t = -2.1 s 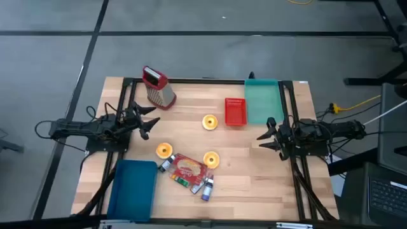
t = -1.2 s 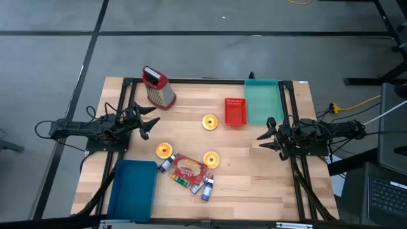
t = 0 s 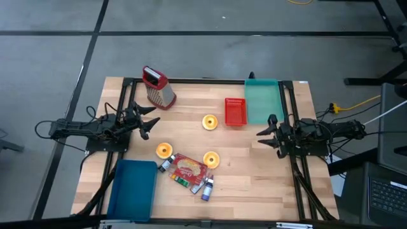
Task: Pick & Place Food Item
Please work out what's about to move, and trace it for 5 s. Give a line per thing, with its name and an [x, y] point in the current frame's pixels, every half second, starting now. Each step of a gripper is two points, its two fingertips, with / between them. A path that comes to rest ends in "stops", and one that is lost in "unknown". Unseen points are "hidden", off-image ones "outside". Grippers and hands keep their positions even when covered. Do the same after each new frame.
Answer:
robot's left gripper: [157, 108]/[161, 118] [157, 108]/[160, 117] [156, 107]/[160, 117] [158, 113]/[160, 124] [158, 110]/[160, 121] [158, 111]/[161, 121] [160, 113]/[163, 123] [161, 113]/[165, 123] [163, 115]/[165, 125] [166, 122]/[166, 133] [178, 129]/[178, 140]
robot's right gripper: [258, 141]/[257, 135] [259, 134]/[258, 128] [263, 112]/[264, 108] [261, 115]/[263, 110] [261, 113]/[263, 109] [262, 112]/[265, 106] [269, 108]/[272, 102] [257, 113]/[259, 108] [266, 97]/[270, 91] [260, 93]/[264, 87] [254, 96]/[257, 91]

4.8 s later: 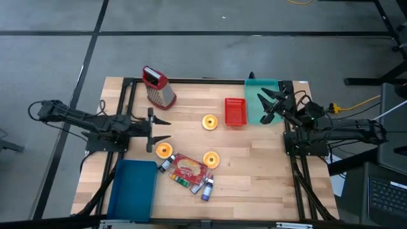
red snack packet: [189, 170] [189, 170] [189, 170] [189, 170] [190, 169] [191, 166] [192, 164] [194, 161] stops
robot's left gripper: [173, 125]/[173, 136] [182, 137]/[181, 148] [183, 156]/[180, 166] [179, 165]/[176, 176] [179, 162]/[177, 172] [179, 158]/[179, 160] [183, 159]/[183, 159] [179, 147]/[179, 147] [179, 147]/[177, 152] [187, 154]/[181, 161] [188, 152]/[182, 158]

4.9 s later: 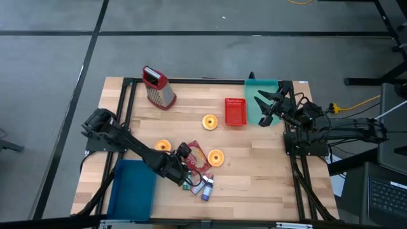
red snack packet: [195, 158] [196, 158] [200, 155] [203, 151] [174, 157] [158, 172] [152, 175] [146, 177] [144, 177] [142, 180] [140, 183]
yellow plastic wheel: [216, 158] [216, 158] [219, 157] [223, 153] stops
yellow plastic wheel: [163, 148] [159, 144] [155, 144] hidden [155, 144] stops
robot's left gripper: [187, 152]/[181, 159] [190, 148]/[185, 154] [192, 145]/[191, 146] [190, 143]/[190, 143] [159, 153]/[159, 154] [144, 170]/[144, 170] [132, 176]/[132, 177] [130, 172]/[130, 172] [129, 172]/[129, 173] [129, 167]/[126, 174] [130, 165]/[126, 175]
robot's right gripper: [254, 97]/[258, 91] [254, 97]/[258, 91] [254, 97]/[258, 91] [254, 97]/[258, 91] [254, 96]/[258, 90] [254, 95]/[257, 90] [243, 103]/[246, 98] [238, 104]/[241, 99] stops

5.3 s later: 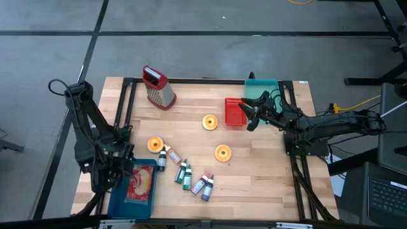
robot's left gripper: [141, 161]/[137, 171] [159, 140]/[158, 150] [192, 129]/[189, 139] [207, 126]/[203, 135] [192, 108]/[190, 119] [159, 101]/[160, 112] [161, 110]/[162, 120] [163, 115]/[164, 124] [164, 117]/[164, 127] stops
robot's right gripper: [238, 104]/[241, 99] [239, 104]/[241, 99] [236, 109]/[238, 103] [222, 119]/[224, 113] [216, 127]/[219, 120] [227, 133]/[230, 126] [230, 142]/[233, 138] [224, 150]/[228, 147] [225, 152]/[230, 149] [227, 153]/[231, 150] [225, 150]/[232, 146]

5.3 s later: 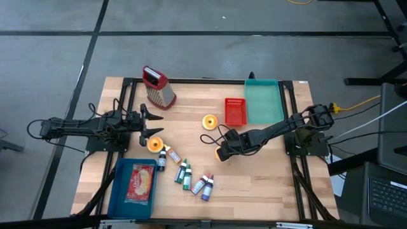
yellow plastic wheel: [223, 153] [218, 148] [214, 145] hidden hidden hidden [232, 107] [233, 108] [233, 109] stops
robot's right gripper: [225, 152]/[232, 149] [225, 149]/[225, 149] [218, 132]/[219, 132] [236, 108]/[236, 108] [238, 105]/[238, 105] [234, 108]/[236, 108] [232, 109]/[239, 107] [232, 106]/[238, 104] [235, 104]/[235, 104] [232, 106]/[232, 106] [228, 112]/[228, 112]

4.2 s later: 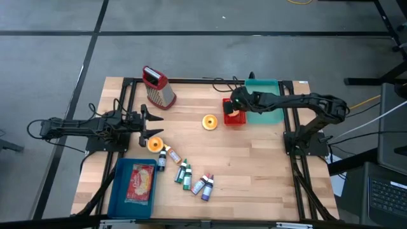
robot's right gripper: [232, 103]/[233, 103] [230, 109]/[230, 109] [229, 112]/[229, 112] [211, 110]/[212, 109] [202, 128]/[206, 124] [203, 127]/[207, 123] [203, 128]/[207, 123] [199, 128]/[203, 122] [204, 127]/[208, 121] [205, 131]/[209, 125] [206, 128]/[207, 127]

